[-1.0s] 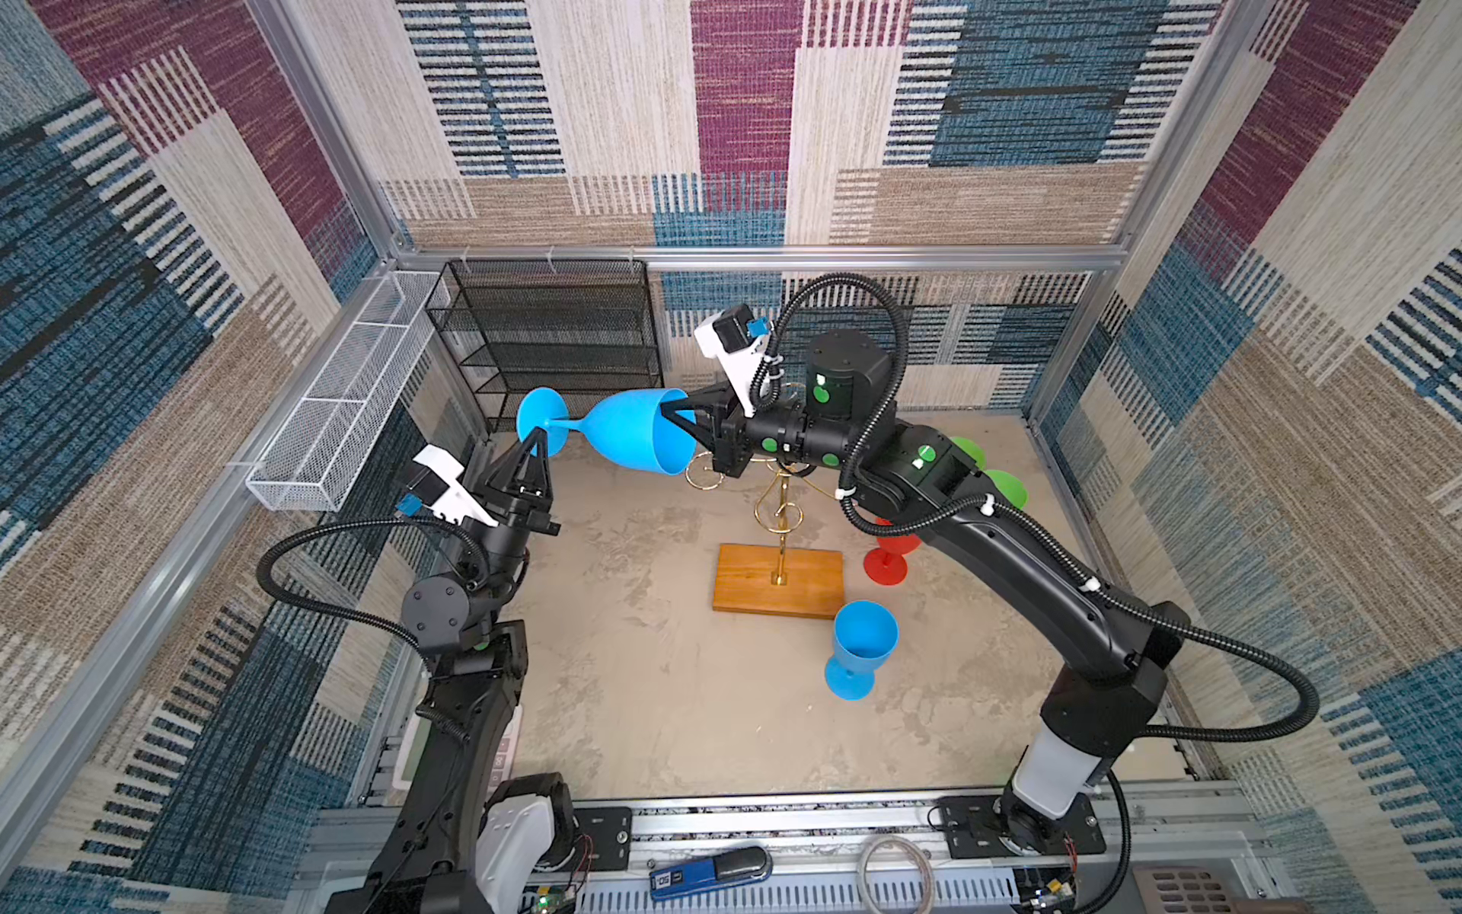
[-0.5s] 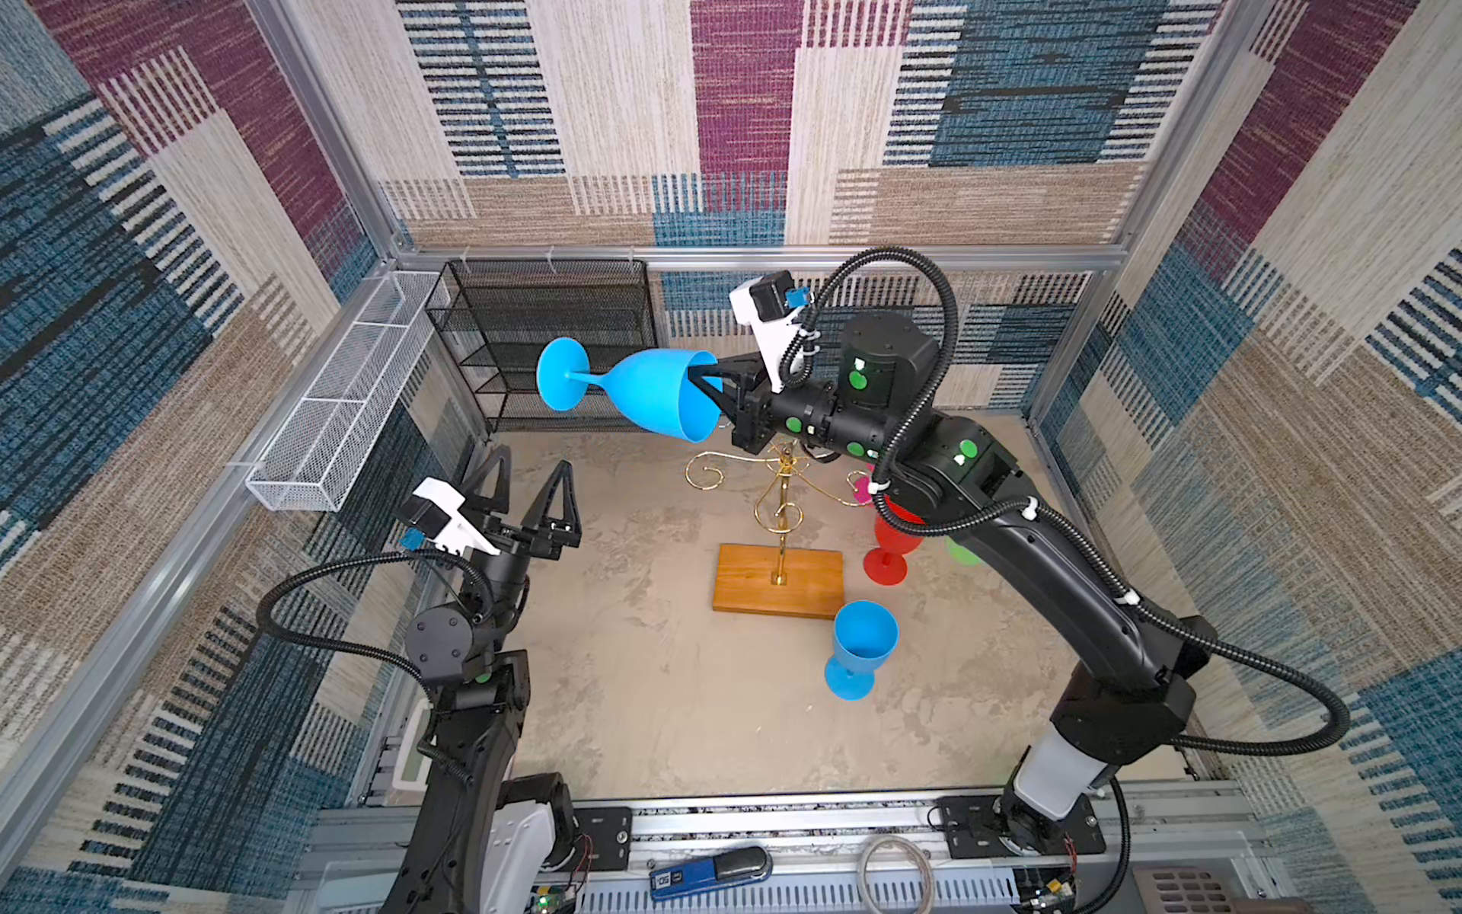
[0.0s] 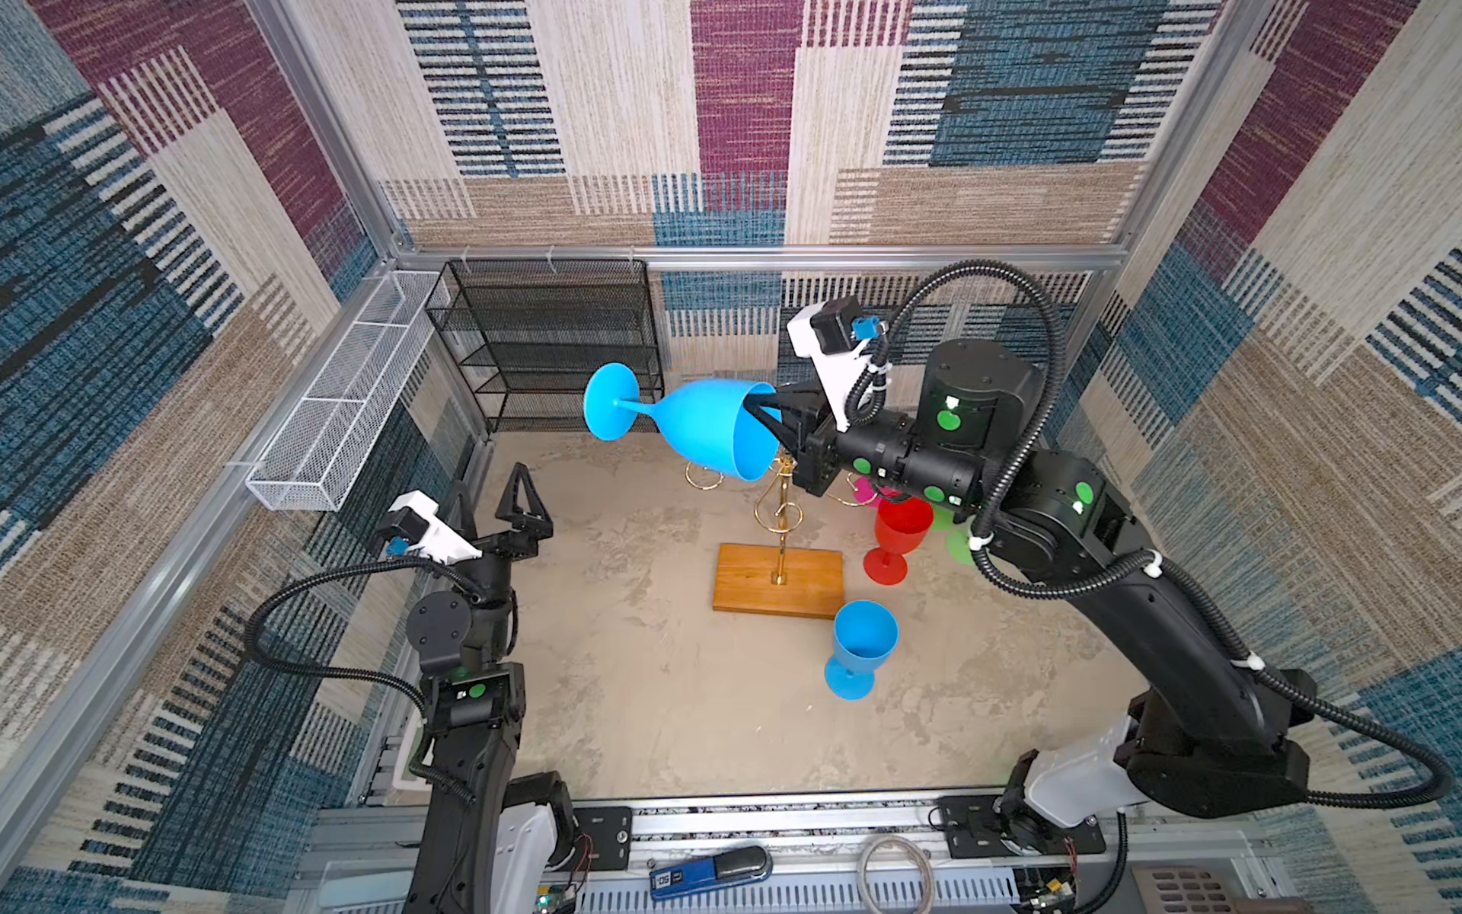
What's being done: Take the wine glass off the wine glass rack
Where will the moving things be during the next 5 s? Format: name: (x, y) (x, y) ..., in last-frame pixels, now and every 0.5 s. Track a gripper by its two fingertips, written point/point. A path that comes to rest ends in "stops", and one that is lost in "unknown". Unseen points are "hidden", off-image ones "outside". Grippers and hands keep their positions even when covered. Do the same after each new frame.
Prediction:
blue plastic wine glass: (690, 423) (684, 541) (695, 619) (705, 655) (708, 667) stops
robot's left gripper: (464, 483)/(521, 466) (470, 474)/(529, 458) (481, 473)/(541, 464) (481, 477)/(543, 470) (478, 480)/(541, 472) (480, 480)/(542, 474) (484, 480)/(547, 476) (493, 480)/(555, 478) (502, 485)/(562, 483) (523, 506)/(580, 504) (543, 543)/(600, 539)
robot's right gripper: (745, 400)/(748, 398) (716, 518)/(719, 515) (718, 595)/(719, 592) (721, 625)/(723, 623) (722, 635)/(724, 632) (708, 629)/(718, 611) (698, 549)/(736, 498) (831, 429)/(893, 394) (907, 427)/(967, 417) (919, 462)/(977, 458) (928, 487)/(989, 481)

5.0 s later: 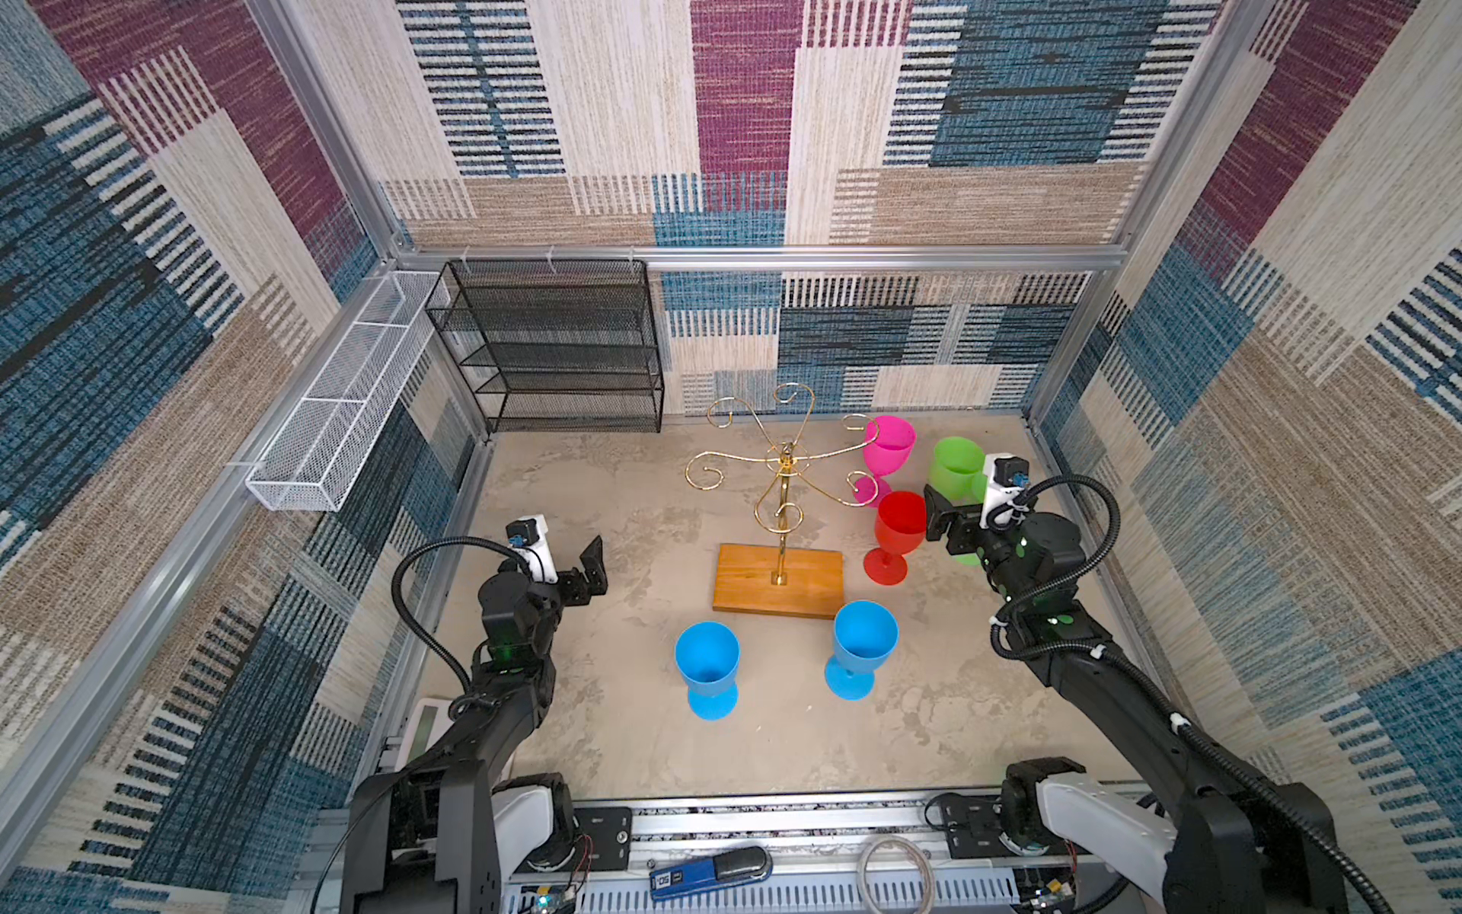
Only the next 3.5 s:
robot's right gripper: (928, 487)/(989, 481) (935, 492)/(998, 485) (933, 533)/(997, 524) (931, 552)/(992, 541) (929, 553)/(991, 541) (922, 567)/(980, 556) (924, 561)/(982, 550) (925, 555)/(983, 543)

